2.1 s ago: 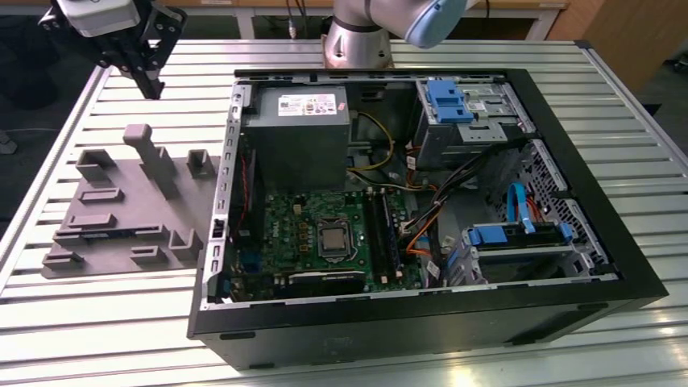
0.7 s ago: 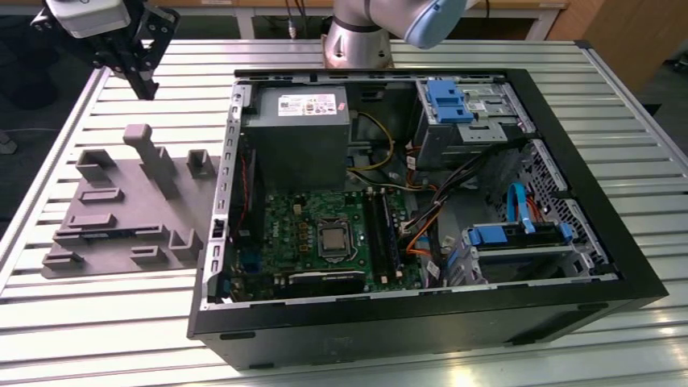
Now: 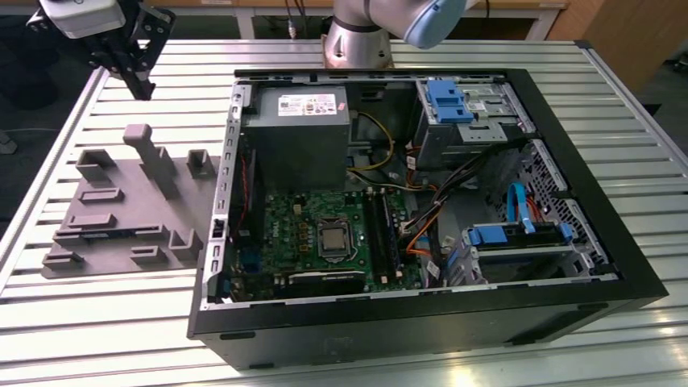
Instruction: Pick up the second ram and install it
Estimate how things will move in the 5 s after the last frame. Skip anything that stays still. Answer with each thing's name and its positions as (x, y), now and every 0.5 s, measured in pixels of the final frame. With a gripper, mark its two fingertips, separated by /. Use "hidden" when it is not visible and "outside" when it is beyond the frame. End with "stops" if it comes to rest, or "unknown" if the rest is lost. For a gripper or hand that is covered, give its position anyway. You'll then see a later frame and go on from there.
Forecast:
gripper: (149, 99)/(148, 99) (146, 99)/(146, 99) (144, 99)/(143, 99) (141, 99)/(140, 99) (138, 99)/(137, 99) (136, 99)/(135, 99) (134, 100)/(133, 100) (132, 100)/(131, 100) (129, 100)/(129, 100) stops

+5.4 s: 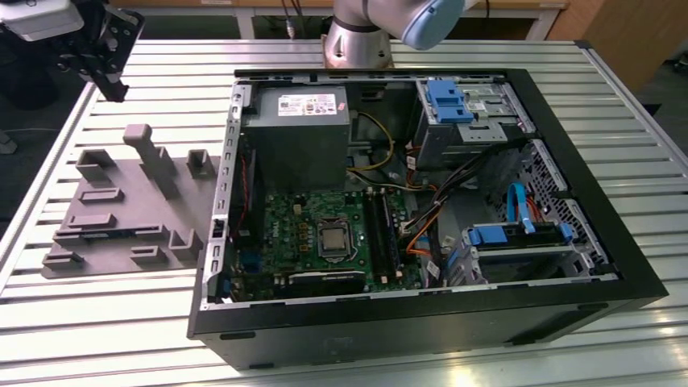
gripper: (122, 100)/(122, 100) (118, 101)/(118, 101) (113, 101)/(113, 101) (108, 101)/(108, 101) (102, 104)/(101, 104) (94, 110)/(93, 110) (82, 114)/(81, 114) (68, 118)/(67, 118) (59, 126)/(58, 126) (53, 132)/(52, 132) (51, 133)/(50, 133)

